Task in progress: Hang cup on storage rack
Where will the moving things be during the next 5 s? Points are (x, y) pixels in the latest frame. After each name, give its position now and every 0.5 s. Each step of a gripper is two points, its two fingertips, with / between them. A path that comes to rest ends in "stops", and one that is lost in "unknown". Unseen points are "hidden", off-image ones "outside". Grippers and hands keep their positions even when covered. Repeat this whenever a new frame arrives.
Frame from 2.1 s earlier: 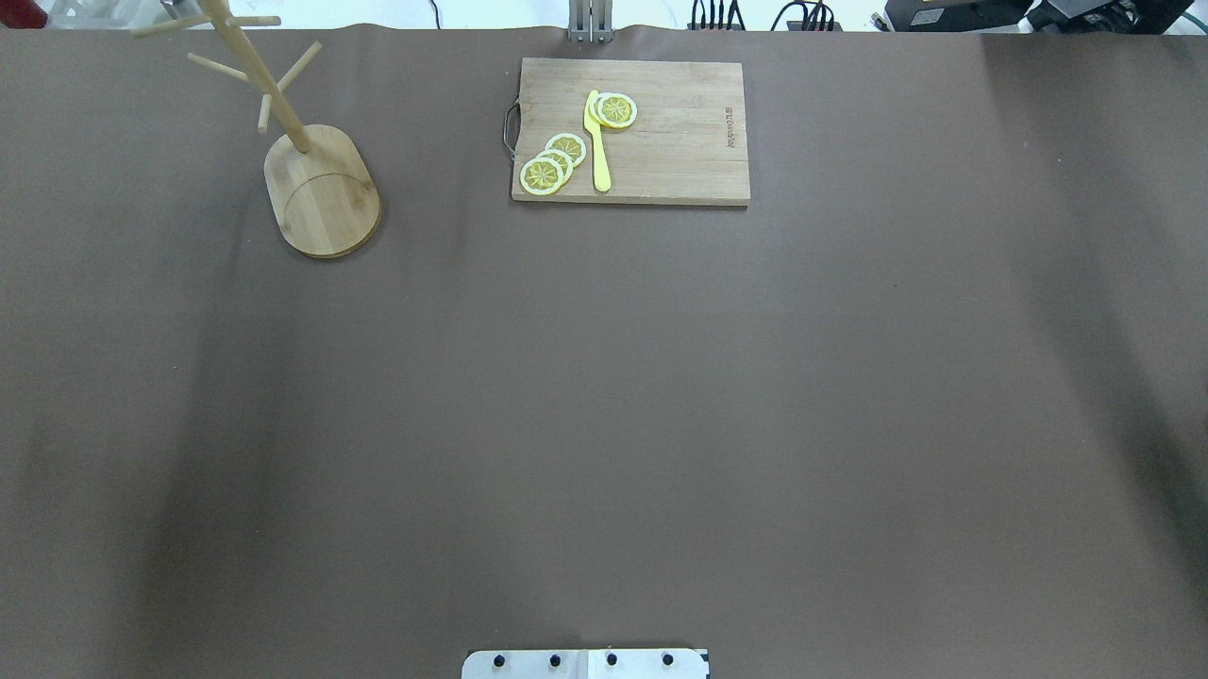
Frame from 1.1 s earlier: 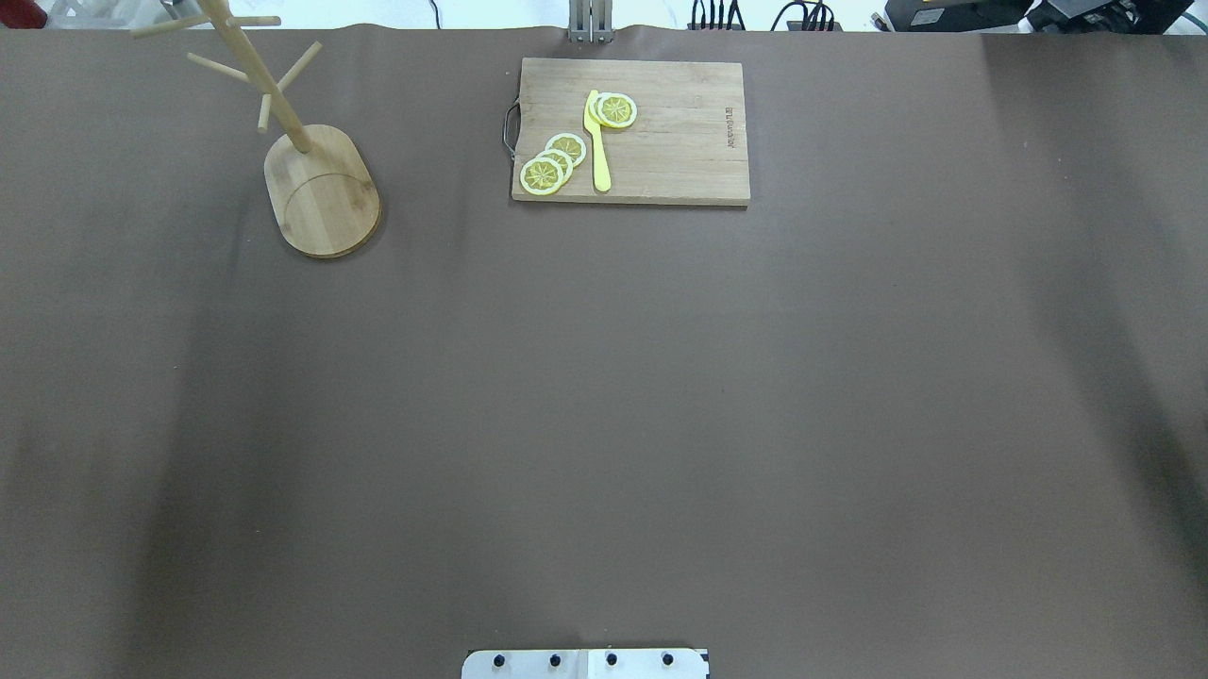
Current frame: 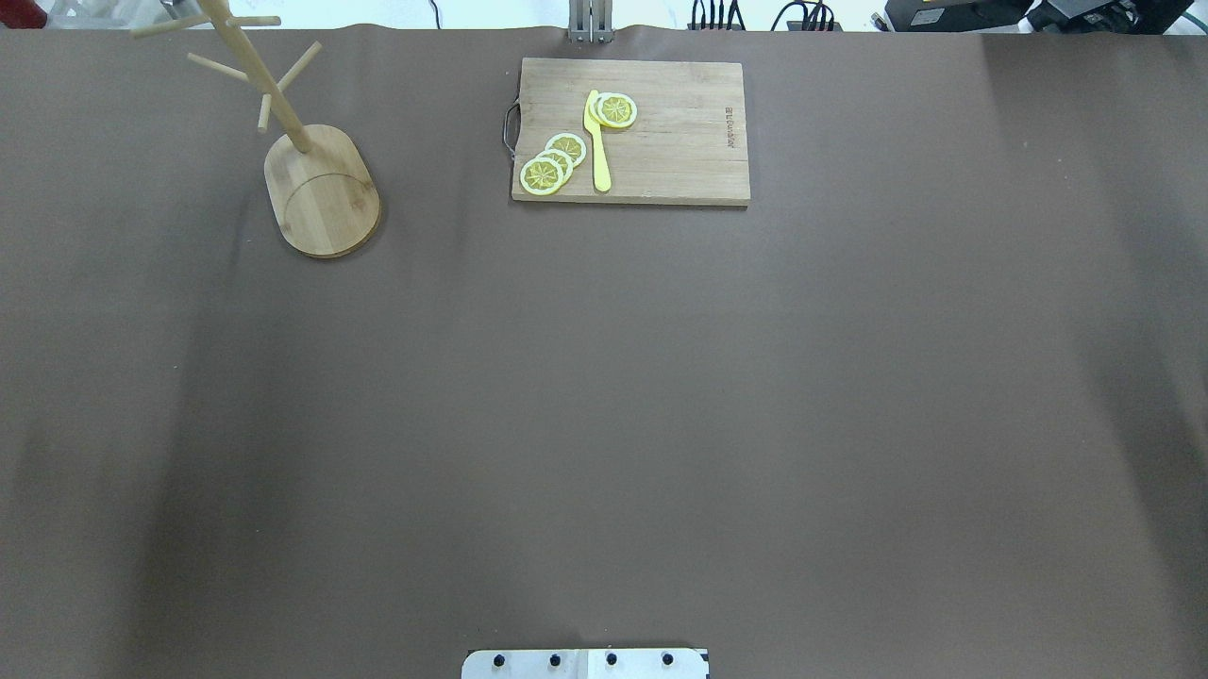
blue cup: hidden hidden hidden hidden hidden hidden hidden (1135, 333) (951, 303) (740, 309) (634, 323)
robot's right gripper: outside outside outside outside outside outside outside (1184, 321)/(1186, 320) (987, 283)/(989, 283) (763, 298)/(765, 298) (653, 314)/(656, 314)

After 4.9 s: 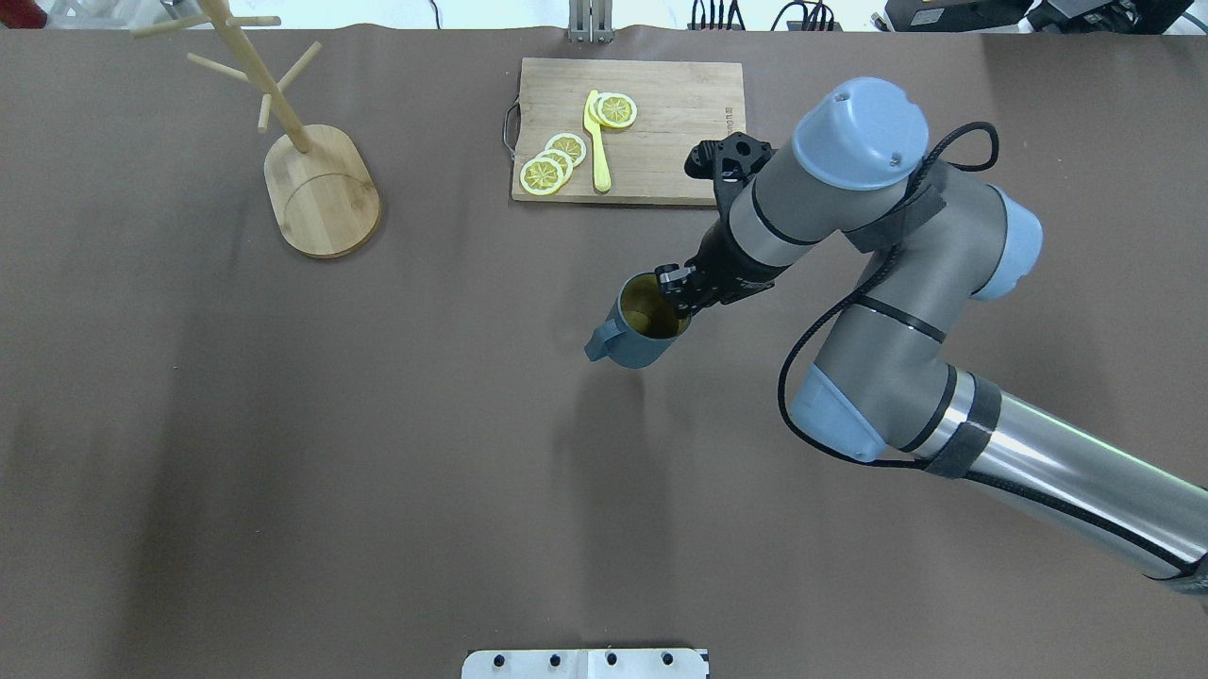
blue cup: (642, 321) (615, 331) (589, 340) (566, 349) stops
robot's left gripper: outside outside outside outside outside/(4, 262) (130, 212)/(159, 242) (266, 226)/(292, 266) (366, 285)/(400, 332) (461, 354)/(500, 402) (493, 369)/(533, 415) (511, 368)/(548, 409)
robot's right gripper: (678, 310)/(681, 310) (618, 326)/(621, 326) (596, 334)/(604, 333) (572, 302)/(632, 300) (722, 230)/(792, 236) (875, 225)/(941, 229) (935, 243)/(1000, 248) (1033, 257)/(1100, 259) (1164, 277)/outside outside outside

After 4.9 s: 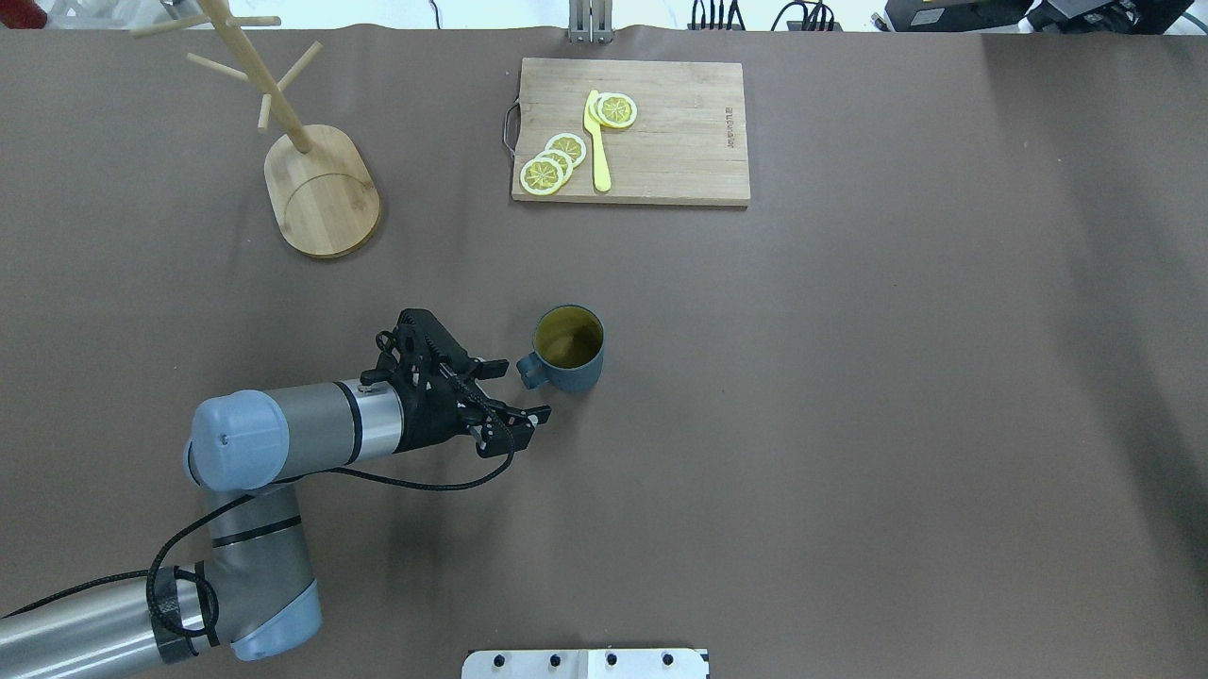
blue cup: (566, 349) (566, 349) (566, 349) (566, 349) (566, 349) (565, 341) (571, 331) (556, 280) (506, 224) (407, 173) (362, 141)
robot's left gripper: (508, 368)/(547, 411) (517, 368)/(547, 403) (515, 360)/(543, 392) (514, 359)/(541, 390) (518, 359)/(539, 382) (524, 362)/(538, 378) (531, 361)/(540, 372) (521, 311)/(532, 321) (462, 258)/(473, 263) (360, 199)/(370, 199) (320, 163)/(329, 156)

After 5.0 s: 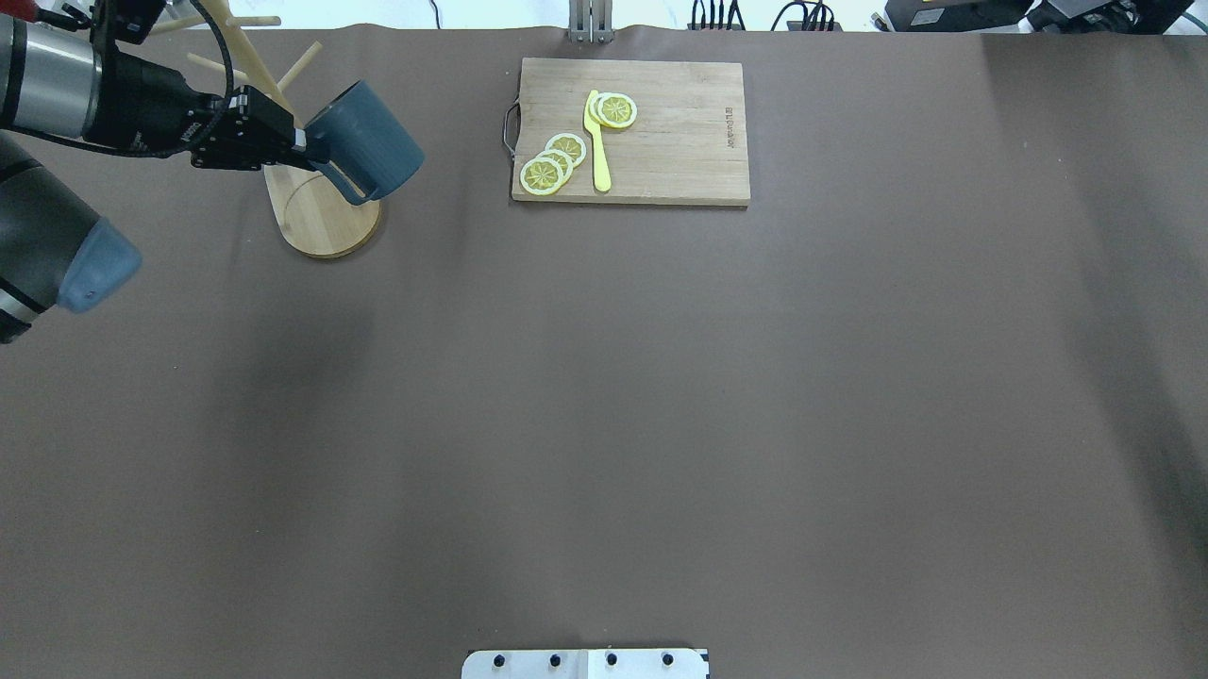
blue cup: (362, 141) (352, 135) (345, 108) (338, 79) (328, 56) (333, 53) (325, 44) (317, 35) (311, 28) (308, 29) (292, 30)
robot's left gripper: (320, 163)/(329, 156) (311, 154)/(320, 143) (305, 126)/(312, 111) (295, 105)/(299, 90) (285, 80)/(284, 62) (300, 86)/(298, 68) (297, 79)/(293, 61) (279, 63)/(271, 44) (278, 53)/(270, 34) (274, 56)/(265, 37) (261, 54)/(252, 35)

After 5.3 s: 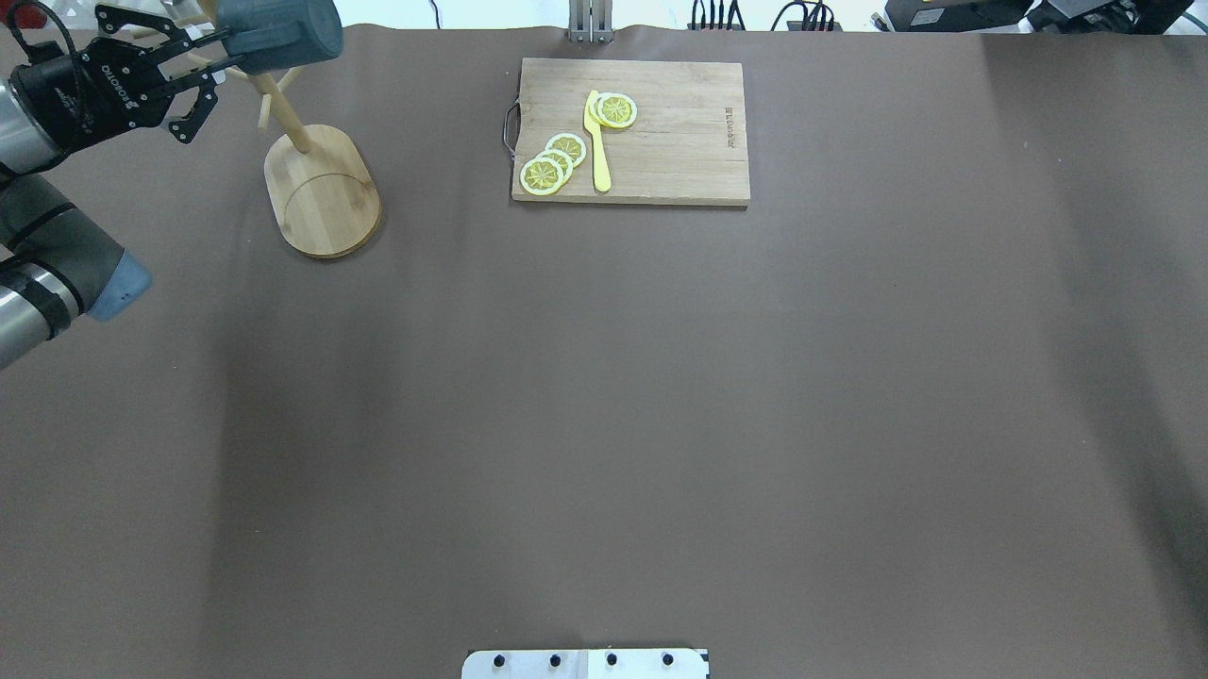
robot's left gripper: (246, 53)/(235, 34) (239, 59)/(228, 40) (242, 68)/(231, 49) (243, 71)/(231, 51) (244, 88)/(216, 39) (219, 101)/(179, 37) (133, 111)/(72, 28) (62, 73)/outside outside outside outside

